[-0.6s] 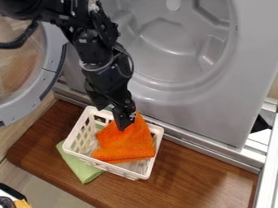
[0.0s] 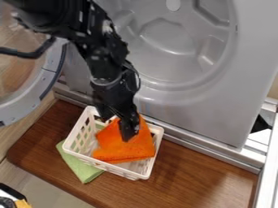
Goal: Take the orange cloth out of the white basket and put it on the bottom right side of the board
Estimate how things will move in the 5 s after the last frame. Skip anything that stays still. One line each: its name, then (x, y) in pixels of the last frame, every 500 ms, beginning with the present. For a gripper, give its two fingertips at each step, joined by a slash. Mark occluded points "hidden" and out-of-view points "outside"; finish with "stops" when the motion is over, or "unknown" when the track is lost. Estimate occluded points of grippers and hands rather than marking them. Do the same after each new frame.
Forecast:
orange cloth: (126, 141) (125, 145) (124, 149) (124, 148) (122, 141) (134, 137) (160, 140) (185, 143) (195, 154) (202, 168) (204, 178)
black robot gripper: (105, 120)/(126, 141) (111, 134)/(130, 153) (118, 148)/(135, 165) (122, 150)/(131, 158) (124, 141)/(127, 142) (138, 135)/(141, 135) (164, 138)/(167, 139) (191, 141)/(194, 142) (201, 154)/(204, 154) (207, 169)/(210, 169) (207, 173)/(215, 179)

